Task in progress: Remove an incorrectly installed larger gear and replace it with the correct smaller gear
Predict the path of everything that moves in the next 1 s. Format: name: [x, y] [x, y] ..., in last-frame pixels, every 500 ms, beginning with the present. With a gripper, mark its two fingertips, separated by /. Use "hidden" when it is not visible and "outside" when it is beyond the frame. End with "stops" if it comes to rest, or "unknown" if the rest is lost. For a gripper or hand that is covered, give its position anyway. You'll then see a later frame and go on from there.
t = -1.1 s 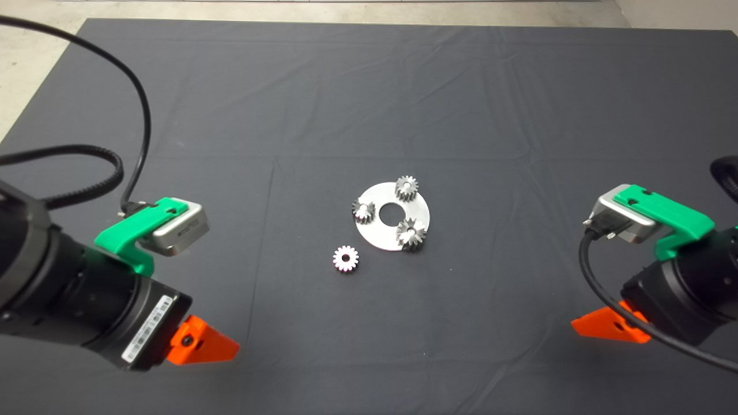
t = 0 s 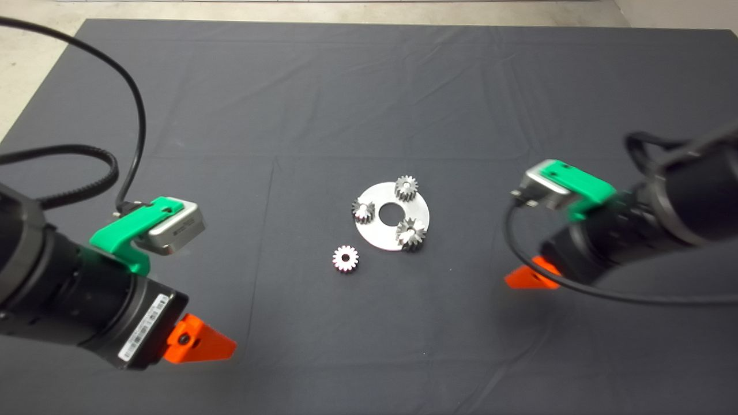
right gripper: [510, 286]/[505, 278] [431, 282]/[427, 276] [385, 264]/[381, 259]

